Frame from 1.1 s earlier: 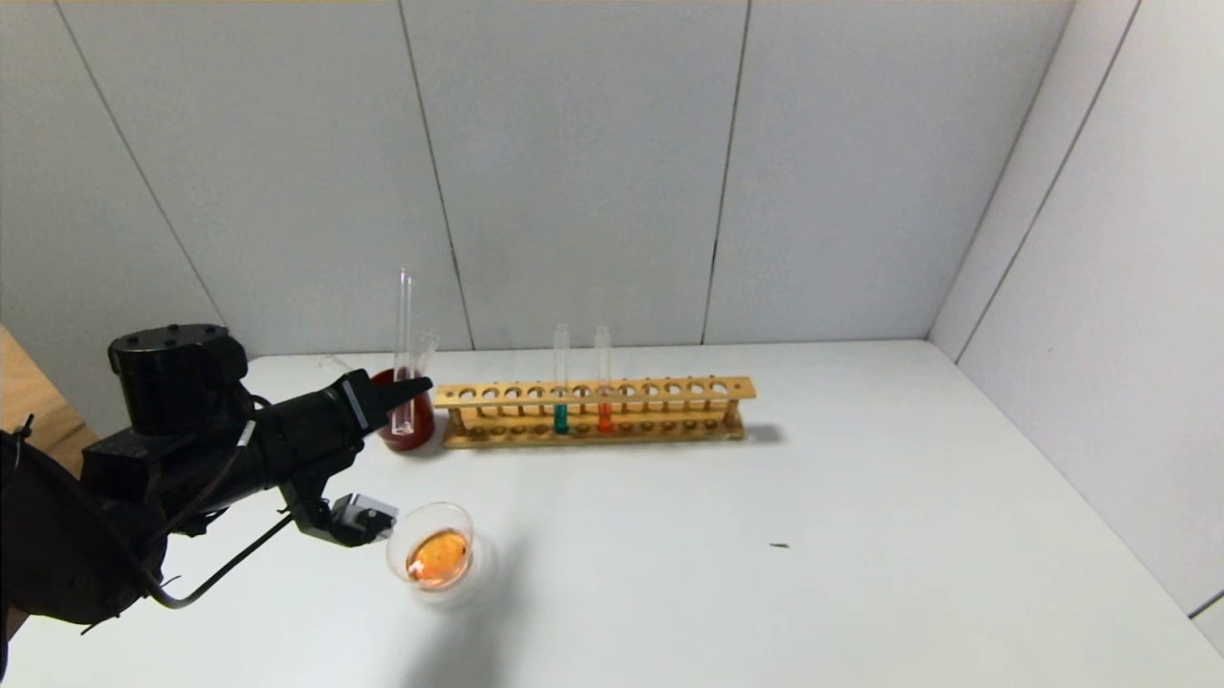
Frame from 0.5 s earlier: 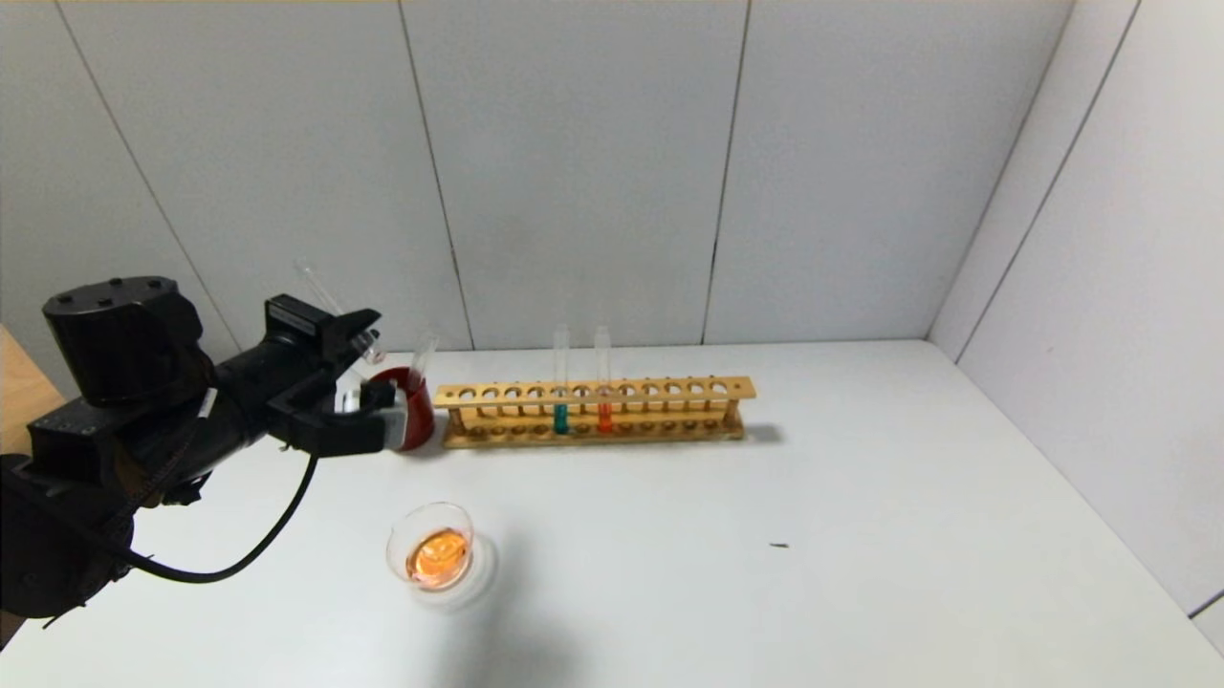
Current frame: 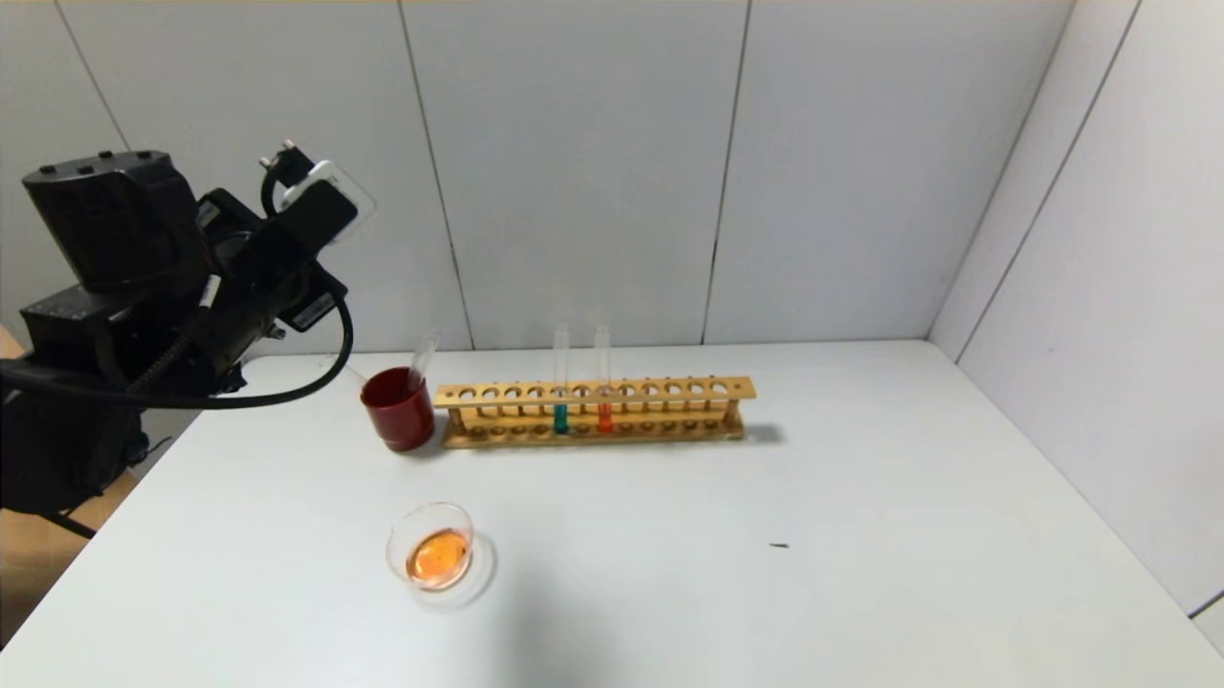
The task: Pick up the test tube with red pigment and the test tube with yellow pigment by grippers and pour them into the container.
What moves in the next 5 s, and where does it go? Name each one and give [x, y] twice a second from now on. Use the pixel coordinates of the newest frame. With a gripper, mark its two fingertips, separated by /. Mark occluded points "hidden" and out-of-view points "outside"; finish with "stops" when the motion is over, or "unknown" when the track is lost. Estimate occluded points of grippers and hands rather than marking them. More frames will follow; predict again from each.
clear glass test tube: [321, 210] [330, 250] [344, 287] [368, 321] [381, 349] [384, 366] [394, 392] stops
robot's left gripper: [298, 218]/[313, 229] [325, 208]/[341, 213] [340, 247]/[354, 250] [369, 287]/[383, 290] [374, 315]/[386, 317] [367, 323]/[389, 326] [336, 306]/[409, 316] [284, 238]/[378, 251] outside/[147, 204] outside outside

